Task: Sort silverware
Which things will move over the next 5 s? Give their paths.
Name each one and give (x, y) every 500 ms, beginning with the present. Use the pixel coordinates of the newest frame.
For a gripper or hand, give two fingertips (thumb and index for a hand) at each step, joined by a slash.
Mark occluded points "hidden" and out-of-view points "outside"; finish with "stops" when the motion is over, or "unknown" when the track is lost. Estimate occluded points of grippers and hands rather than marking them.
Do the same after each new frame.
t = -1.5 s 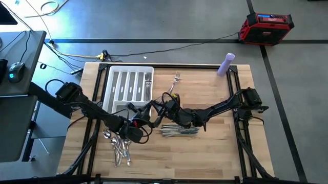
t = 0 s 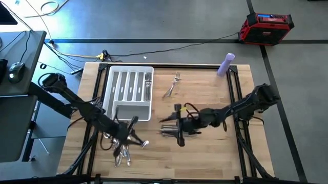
silver fork: (137, 141) (140, 142) (142, 144) (142, 128) (142, 112) (154, 95) (165, 79) (169, 75) stops
human hand: outside outside outside outside outside outside outside (182, 171)/(180, 164) (182, 168)/(179, 161) (181, 165)/(177, 158) (180, 163)/(177, 158)
robot's left gripper: (145, 145)/(145, 145) (144, 148)/(144, 148) (146, 147)/(146, 147) (150, 144)/(150, 144) (140, 129)/(140, 131) (127, 106)/(128, 108) (127, 99)/(128, 101) (127, 98)/(128, 100) (130, 99)/(131, 100) (131, 99)/(132, 101) (133, 100)/(134, 102)
robot's right gripper: (161, 132)/(160, 124) (150, 148)/(146, 139) (150, 150)/(147, 145) (146, 144)/(146, 143) (141, 108)/(141, 108) (146, 72)/(146, 72) (140, 71)/(140, 71) (163, 66)/(164, 64) (168, 71)/(167, 67) (170, 74)/(169, 70) (169, 72)/(168, 70)

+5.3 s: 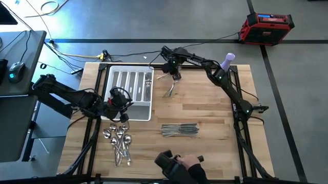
silver fork: (169, 73) (169, 73) (169, 78) (164, 84) (163, 89) (161, 89) (159, 88) (155, 87) (153, 103) (152, 115) (152, 116)
human hand: (180, 163)/(177, 157) (181, 164)/(178, 158) (165, 179)/(162, 174) (161, 183)/(158, 180) outside outside outside outside outside outside outside
robot's left gripper: (133, 100)/(134, 102) (133, 100)/(134, 102) (133, 104)/(134, 106) (132, 103)/(132, 105) (132, 103)/(132, 105) (132, 103)/(132, 106) (132, 104)/(132, 106) (132, 105)/(133, 107) (145, 106)/(145, 109) (157, 113)/(154, 121) (157, 115)/(156, 118)
robot's right gripper: (170, 74)/(170, 72) (170, 72)/(170, 72) (161, 74)/(161, 74) (150, 82)/(150, 82) (162, 81)/(162, 80) (160, 92)/(159, 86) (156, 89)/(156, 89) (150, 86)/(150, 86) (159, 116)/(159, 116) (152, 121)/(152, 121) (153, 120)/(153, 120)

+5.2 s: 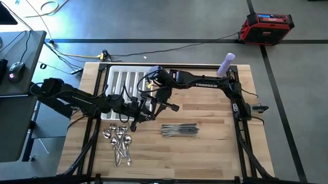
silver fork: (152, 116) (152, 116) (153, 114) (156, 110) (152, 98) (148, 88) stops
robot's left gripper: (156, 116)/(156, 118) (156, 115)/(156, 117) (156, 115)/(156, 115) (157, 112)/(157, 112) (156, 108)/(156, 108) (149, 89)/(149, 89) (148, 89)/(148, 89) (147, 89)/(148, 90) (141, 80)/(143, 83) (136, 79)/(138, 82) (136, 80)/(138, 82)
robot's right gripper: (153, 120)/(153, 120) (153, 120)/(153, 120) (153, 120)/(153, 120) (160, 115)/(151, 112) (171, 96)/(166, 90) (186, 105)/(182, 102) (189, 117)/(184, 114) (184, 116)/(180, 112) (171, 97)/(170, 94) (175, 82)/(174, 79) (166, 80)/(165, 77)

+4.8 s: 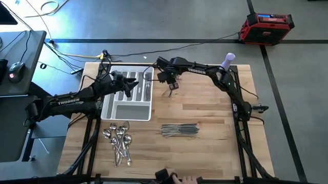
silver fork: (171, 85) (171, 85) (171, 85) (171, 85) (171, 87) (171, 91) (170, 95) (169, 96) (168, 95) (167, 94) (165, 93)
human hand: (176, 182)/(173, 175) (178, 180)/(174, 172) (179, 180)/(174, 172) (181, 181)/(179, 172) outside outside outside outside outside outside outside
robot's left gripper: (136, 79)/(138, 82) (136, 80)/(138, 83) (136, 80)/(138, 83) (136, 80)/(138, 83) (136, 80)/(138, 83) (136, 80)/(138, 83) (136, 81)/(138, 83) (136, 81)/(138, 83) (139, 85)/(141, 88) (152, 89)/(154, 93) (165, 95)/(166, 99)
robot's right gripper: (168, 81)/(167, 78) (168, 81)/(167, 77) (172, 85)/(169, 79) (175, 82)/(173, 79) (175, 79)/(175, 79) (173, 82)/(173, 82) (176, 90)/(176, 89) (179, 91)/(178, 87) (176, 88)/(176, 88) (170, 84)/(170, 84) (166, 91)/(166, 91)

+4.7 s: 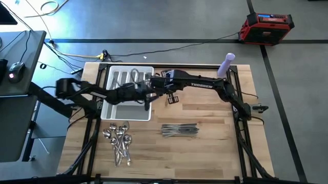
silver fork: (166, 94) (165, 92) (163, 91) (160, 90) (153, 91) (148, 89) stops
robot's left gripper: (159, 92)/(160, 97) (167, 97)/(168, 101) (165, 100)/(165, 100) (163, 97)/(163, 97) (154, 83)/(154, 83) (150, 88)/(150, 88) (149, 89)/(150, 91) (145, 84)/(147, 87) stops
robot's right gripper: (168, 88)/(168, 88) (164, 93)/(164, 93) (165, 93)/(165, 93) (168, 93)/(166, 86) (185, 87)/(186, 82) (184, 98)/(184, 92) (183, 97)/(183, 92) (175, 84)/(177, 81) (172, 85)/(177, 81) stops

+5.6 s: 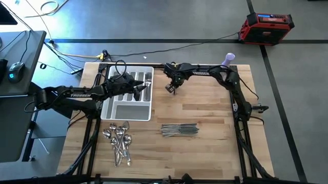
silver fork: (175, 83) (175, 84) (175, 84) (171, 84) (160, 88) (149, 92) (148, 95) (146, 98) (145, 101) (144, 105) (141, 106)
robot's left gripper: (144, 82)/(146, 86) (144, 82)/(146, 86) (144, 83)/(146, 86) (144, 83)/(146, 86) (144, 83)/(146, 86) (151, 90)/(151, 95) (151, 92)/(152, 98) (150, 92)/(151, 93) (151, 93)/(151, 93) (149, 90)/(149, 90) (143, 99)/(144, 102)
robot's right gripper: (175, 86)/(175, 86) (172, 85)/(177, 82) (172, 86)/(175, 84) (169, 87)/(169, 86) (159, 84)/(159, 84) (139, 88)/(139, 88) (139, 90)/(139, 90) (142, 88)/(142, 88) (150, 86)/(150, 86) (162, 89)/(163, 85) (166, 99)/(167, 95)

